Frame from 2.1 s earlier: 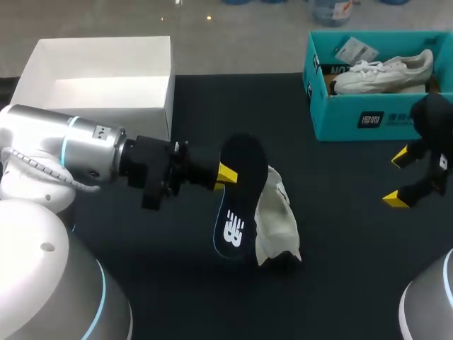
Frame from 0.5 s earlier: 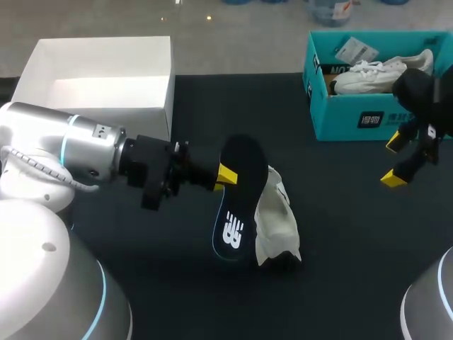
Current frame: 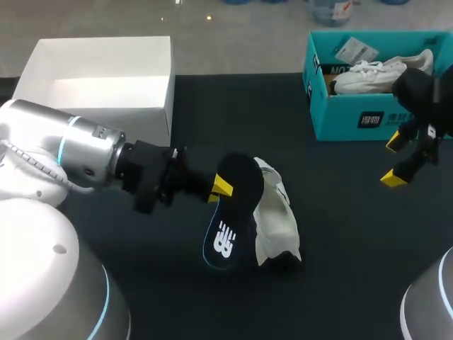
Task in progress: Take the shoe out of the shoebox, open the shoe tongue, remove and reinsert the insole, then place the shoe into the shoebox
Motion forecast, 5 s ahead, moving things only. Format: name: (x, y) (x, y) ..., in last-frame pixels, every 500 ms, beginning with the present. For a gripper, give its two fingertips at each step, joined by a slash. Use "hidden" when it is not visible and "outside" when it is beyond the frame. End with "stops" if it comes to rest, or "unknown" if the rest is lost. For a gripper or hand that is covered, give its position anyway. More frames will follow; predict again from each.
black insole with white logo: (233, 210) (229, 225) (239, 241) (255, 236) (259, 235) (263, 237) (269, 239) (273, 238) (276, 236) (278, 233) (275, 237)
robot's left gripper: (231, 193)/(230, 195) (230, 211)/(228, 213) (239, 229)/(237, 232) (254, 225)/(253, 228) (257, 224)/(255, 227) (259, 225)/(258, 228) (265, 229)/(264, 232) (273, 227)/(271, 229) (271, 226)/(270, 228) (275, 223)/(274, 226) (270, 227)/(268, 229)

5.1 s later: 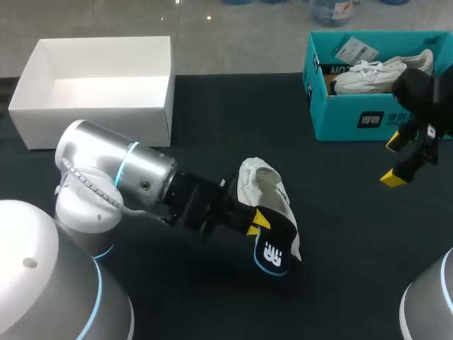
black insole with white logo: (274, 239) (276, 234) (276, 224) (273, 217) (272, 213) (273, 212) (273, 212) (274, 212) (274, 212) (272, 209) (271, 207)
robot's left gripper: (269, 228)/(268, 231) (271, 224)/(270, 226) (272, 217)/(271, 219) (268, 211)/(266, 213) (265, 211)/(264, 213) (265, 210)/(264, 212) (272, 205)/(262, 220) (275, 210)/(265, 223) (272, 216)/(271, 218) (266, 217)/(265, 218) (269, 210)/(263, 221)

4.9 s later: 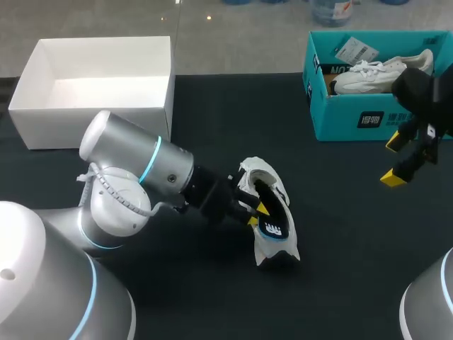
robot's left gripper: (267, 215)/(264, 220) (271, 210)/(266, 219) (269, 219)/(268, 221) (269, 217)/(268, 218) (272, 207)/(266, 217) (272, 217)/(268, 223) (268, 218)/(267, 220) (271, 217)/(268, 221) (278, 210)/(270, 223) (271, 220)/(270, 221) (271, 223)/(270, 224)

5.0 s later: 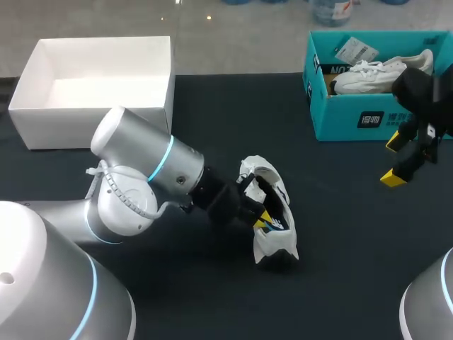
robot's left gripper: (271, 223)/(269, 224) (275, 208)/(266, 221) (270, 218)/(270, 219) (268, 223)/(267, 224) (275, 211)/(265, 222) (277, 192)/(249, 217) (277, 194)/(242, 215) (280, 196)/(244, 214) (276, 208)/(256, 216) (270, 224)/(269, 224) (271, 233)/(271, 233)

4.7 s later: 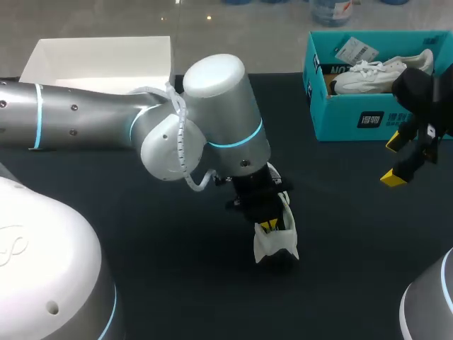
robot's left gripper: (271, 226)/(271, 227) (274, 234)/(274, 234) (282, 226)/(282, 227) (274, 237)/(274, 237) (278, 227)/(277, 227) (277, 203)/(277, 203) (275, 197)/(274, 197) (275, 198)/(269, 199) (287, 198)/(255, 202) (289, 195)/(253, 200) (291, 186)/(255, 192)

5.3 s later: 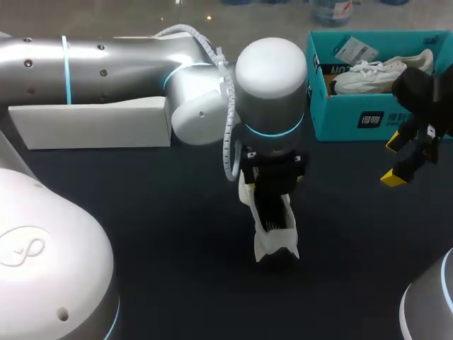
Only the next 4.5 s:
robot's left gripper: (293, 178)/(257, 184) (298, 152)/(260, 161) (282, 130)/(248, 140) (262, 143)/(257, 144) (257, 166)/(256, 166) (255, 181)/(255, 181) (259, 176)/(258, 176) (249, 166)/(248, 166) (257, 172)/(256, 173) (249, 174)/(249, 174)

